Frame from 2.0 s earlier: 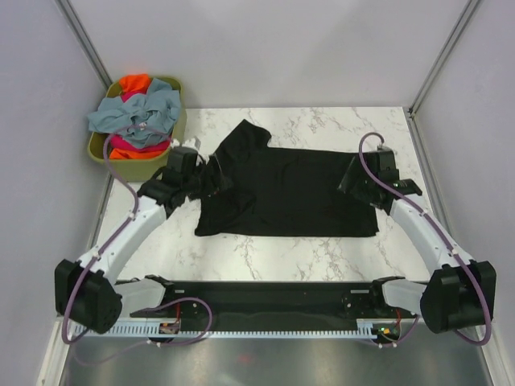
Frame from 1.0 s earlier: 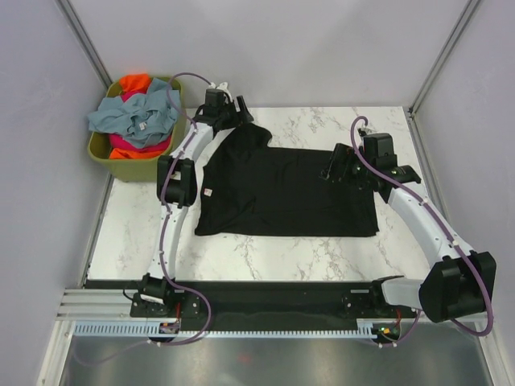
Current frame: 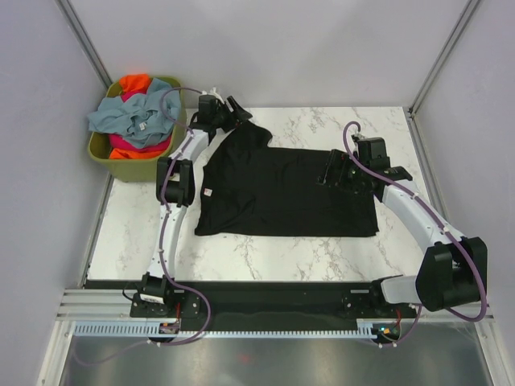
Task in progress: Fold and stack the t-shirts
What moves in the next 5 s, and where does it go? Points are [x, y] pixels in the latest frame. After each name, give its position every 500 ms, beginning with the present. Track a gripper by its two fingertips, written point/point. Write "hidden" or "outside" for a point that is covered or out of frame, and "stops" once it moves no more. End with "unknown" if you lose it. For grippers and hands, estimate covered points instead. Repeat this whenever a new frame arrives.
black t-shirt: [282, 189] [282, 189] [282, 189] [282, 189] [282, 189] [282, 189] [282, 188] [283, 189] [286, 200] [286, 204] [286, 204]
robot's left gripper: [241, 124]/[252, 117] [251, 129]/[251, 128] [251, 132]/[251, 132] [245, 120]/[245, 120] [244, 125]/[244, 125] [242, 126]/[242, 126] [236, 114]/[236, 114] [231, 122]/[231, 122] [222, 151]/[222, 151] [217, 190]/[219, 189] [202, 195]/[212, 191]
robot's right gripper: [318, 181]/[340, 187] [318, 182]/[341, 189] [330, 173]/[352, 182] [359, 154]/[376, 165] [359, 148]/[371, 156] [362, 153]/[362, 153] [362, 151]/[362, 151] [366, 149]/[366, 149] [370, 163]/[370, 163] [368, 183]/[371, 186] [341, 173]/[361, 183]

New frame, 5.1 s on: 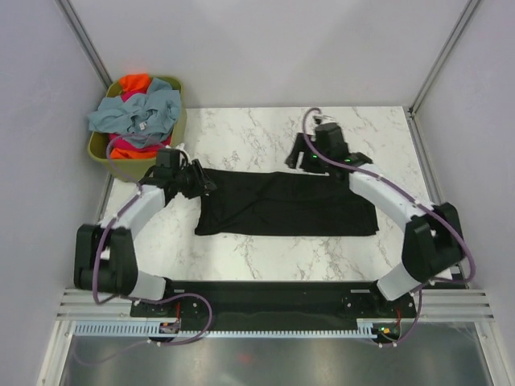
black t-shirt: [286, 204] [286, 204] [286, 207] [286, 211] [286, 211] [286, 201] [281, 187] [277, 175] [275, 182] [243, 212] [243, 212]
robot's left gripper: [208, 190]/[215, 187] [218, 178]/[224, 175] [221, 178]/[225, 175] [217, 180]/[224, 176] [224, 189]/[233, 186] [234, 163]/[234, 163] [238, 123]/[257, 120] [215, 98]/[238, 94] [206, 153]/[228, 149] [192, 160]/[217, 156] [183, 184]/[209, 182]
robot's right gripper: [287, 162]/[305, 165] [230, 185]/[244, 184] [237, 205]/[250, 203] [241, 210]/[259, 205] [266, 192]/[285, 189] [302, 196]/[324, 196] [303, 204]/[325, 204] [316, 221]/[338, 223] [295, 234]/[309, 234] [212, 289]/[235, 278] [223, 183]/[248, 180]

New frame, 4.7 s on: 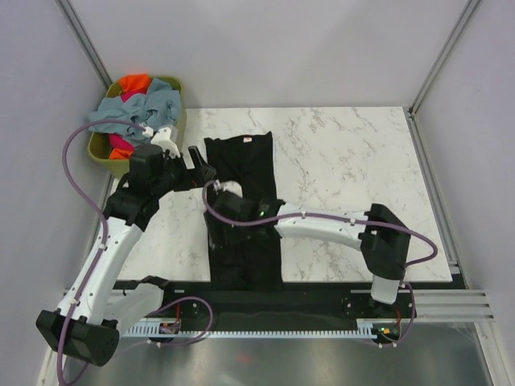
black t-shirt: [243, 212] [243, 212] [243, 211] [252, 183] [252, 186] [252, 186] [252, 186] [252, 186] [253, 187] [255, 187] [257, 188]
robot's left gripper: [188, 173]/[214, 170] [179, 196]/[204, 194] [168, 200]/[195, 197] [171, 201]/[197, 198] [185, 206]/[207, 202] [202, 237]/[220, 232] [208, 241]/[223, 237] [211, 239]/[225, 237] [216, 245]/[229, 243] [215, 251]/[231, 249] [232, 251]/[234, 250]
robot's right gripper: [212, 244]/[237, 235] [225, 165]/[246, 163] [225, 160]/[242, 161] [245, 134]/[259, 138] [246, 139]/[260, 141] [268, 205]/[286, 206] [258, 246]/[275, 246] [266, 251]/[275, 251] [272, 253]/[272, 253] [285, 249]/[285, 249] [285, 249]/[285, 249]

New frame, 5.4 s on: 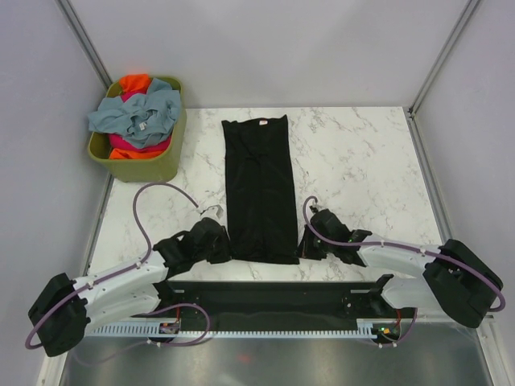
black t-shirt: [260, 191] [261, 187] [261, 173] [260, 167] [261, 164] [261, 162] stops
robot's left gripper: [235, 253]/[236, 253] [240, 246]/[240, 246] [243, 210]/[243, 210] [237, 175]/[237, 175] [238, 165]/[238, 165] [235, 155]/[236, 155] [221, 117]/[237, 112] [210, 175]/[227, 169] [222, 196]/[237, 191] [228, 197]/[241, 193] [228, 202]/[241, 198]
robot's right gripper: [295, 255]/[295, 255] [300, 250]/[300, 250] [291, 199]/[291, 199] [290, 170]/[290, 170] [288, 161]/[288, 161] [285, 155]/[287, 156] [285, 124]/[304, 129] [288, 184]/[308, 188] [284, 178]/[299, 181] [267, 165]/[282, 166] [265, 145]/[281, 147]

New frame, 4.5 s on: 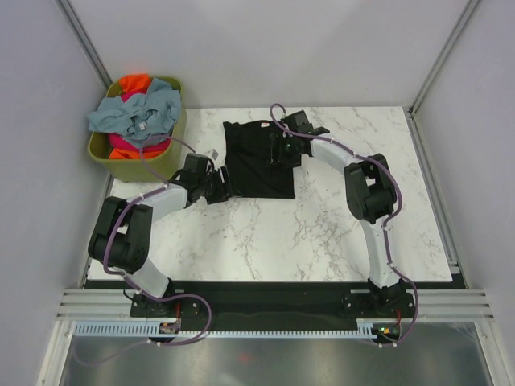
robot's left gripper: [228, 198]/[241, 194] [228, 203]/[241, 198] [223, 199]/[237, 195] [219, 204]/[234, 199] [225, 211]/[237, 207] [209, 202]/[224, 201] [207, 208]/[223, 207] [210, 211]/[227, 207] [216, 206]/[231, 200] [216, 202]/[231, 195] [222, 195]/[231, 191]
robot's right gripper: [267, 165]/[282, 167] [266, 141]/[282, 143] [289, 130]/[308, 135] [288, 194]/[302, 198] [259, 156]/[260, 156] [257, 150]/[257, 150] [262, 126]/[274, 127] [288, 139]/[308, 142] [292, 197]/[307, 201] [282, 195]/[291, 197] [281, 194]/[288, 196]

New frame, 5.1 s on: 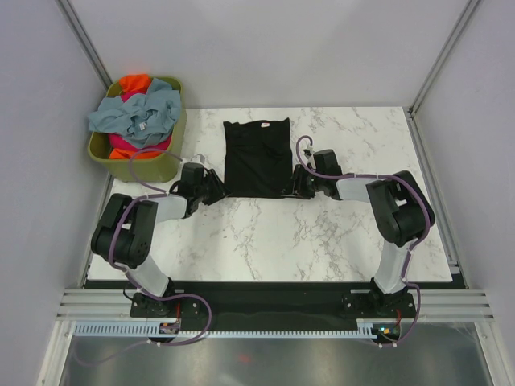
black t-shirt: [258, 160] [258, 162] [260, 192] [263, 201] [263, 201] [262, 194] [259, 188] [256, 188] [253, 191] stops
robot's left gripper: [224, 195]/[231, 191] [228, 196]/[228, 196] [234, 216]/[234, 216] [230, 205]/[230, 205] [224, 190]/[224, 190] [228, 178]/[228, 178] [222, 176]/[222, 176] [219, 181]/[219, 181] [214, 193]/[214, 193] [194, 185]/[215, 174] [214, 175]/[239, 170]
robot's right gripper: [281, 194]/[287, 196] [287, 199]/[287, 199] [298, 216]/[298, 216] [300, 195]/[300, 195] [292, 178]/[292, 178] [286, 165]/[286, 165] [275, 160]/[290, 165] [280, 165]/[293, 168] [280, 187]/[285, 190] [280, 189]/[296, 192] [261, 166]/[277, 166]

